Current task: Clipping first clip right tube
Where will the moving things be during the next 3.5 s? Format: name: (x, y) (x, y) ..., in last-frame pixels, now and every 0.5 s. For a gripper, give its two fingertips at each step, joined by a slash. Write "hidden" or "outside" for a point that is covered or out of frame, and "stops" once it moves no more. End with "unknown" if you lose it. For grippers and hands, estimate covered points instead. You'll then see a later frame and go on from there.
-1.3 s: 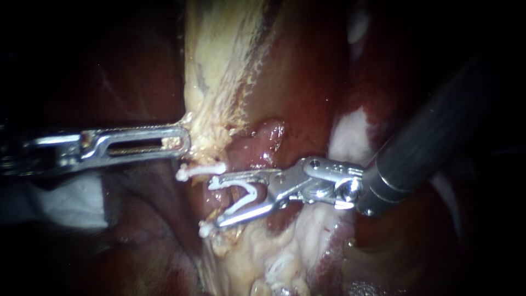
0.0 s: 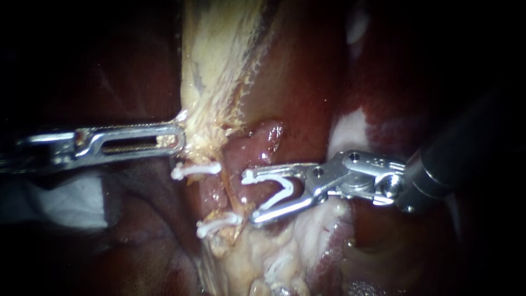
white V-shaped surgical clip: (269, 193) (255, 195) (245, 195) (251, 193) (244, 200) (238, 217) (234, 228) (223, 230)
thin orange-brown tissue tube: (231, 192) (226, 195) (224, 197) (228, 195) (228, 194) (226, 196) (223, 198) (218, 200)
right gripper: (243, 175)/(251, 220) (231, 177)/(238, 221) (222, 178)/(229, 221) (227, 175)/(234, 218) (219, 182)/(227, 225) (212, 201)/(221, 245) (208, 211)/(219, 257) (196, 216)/(206, 259)

